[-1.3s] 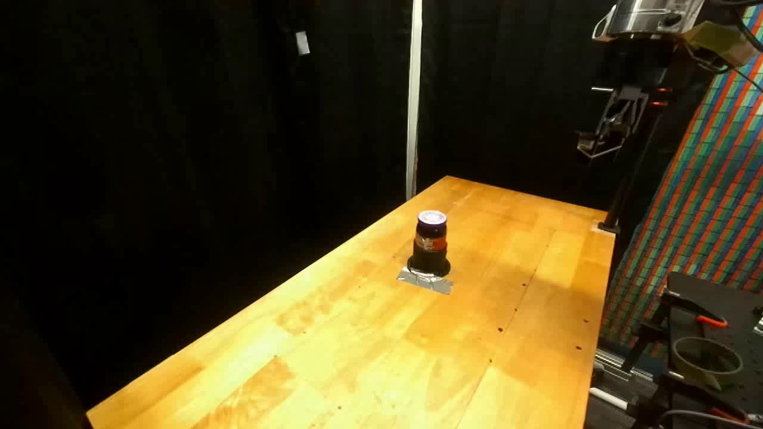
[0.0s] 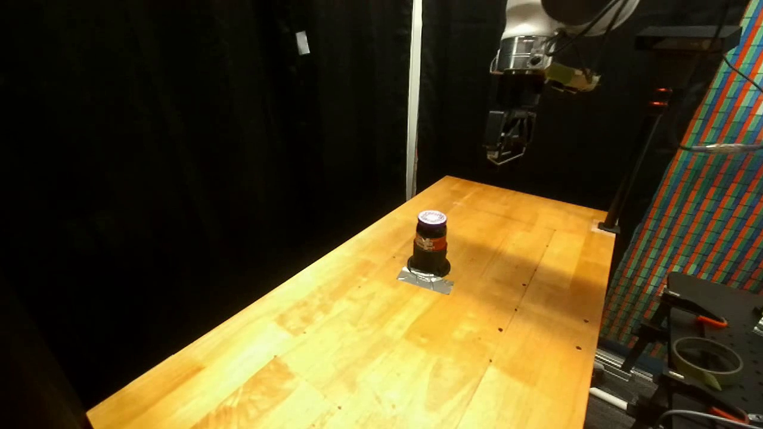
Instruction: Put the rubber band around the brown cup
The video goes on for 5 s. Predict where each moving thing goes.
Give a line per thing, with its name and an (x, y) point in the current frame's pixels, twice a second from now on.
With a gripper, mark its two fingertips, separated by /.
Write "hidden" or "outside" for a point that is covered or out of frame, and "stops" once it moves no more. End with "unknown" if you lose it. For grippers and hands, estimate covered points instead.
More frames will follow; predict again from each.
thin rubber band: (505, 156) (460, 178) (427, 194) (422, 212) (426, 219) (430, 226) (432, 229) stops
gripper: (514, 165)/(494, 170) (470, 187)/(453, 194) (436, 198)/(419, 205) (434, 214)/(417, 222) (437, 223)/(422, 233) (441, 228)/(428, 241) (433, 223)/(417, 239) (447, 226)/(429, 242) (471, 236)/(453, 254) (471, 238)/(463, 245) (463, 235)/(460, 238)

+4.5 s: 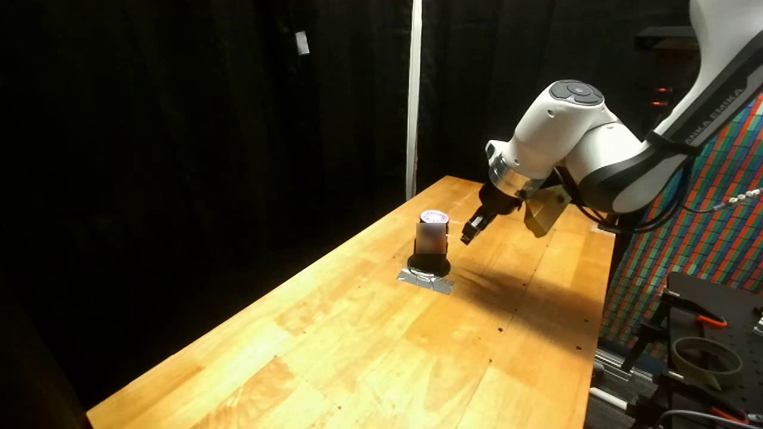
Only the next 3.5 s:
gripper: (470, 236)/(463, 243) (463, 237)/(460, 240) (449, 237)/(446, 240) (466, 251)/(463, 254) (469, 237)/(465, 238) (485, 189)/(481, 190) (489, 171)/(469, 179) (513, 156)/(484, 173)

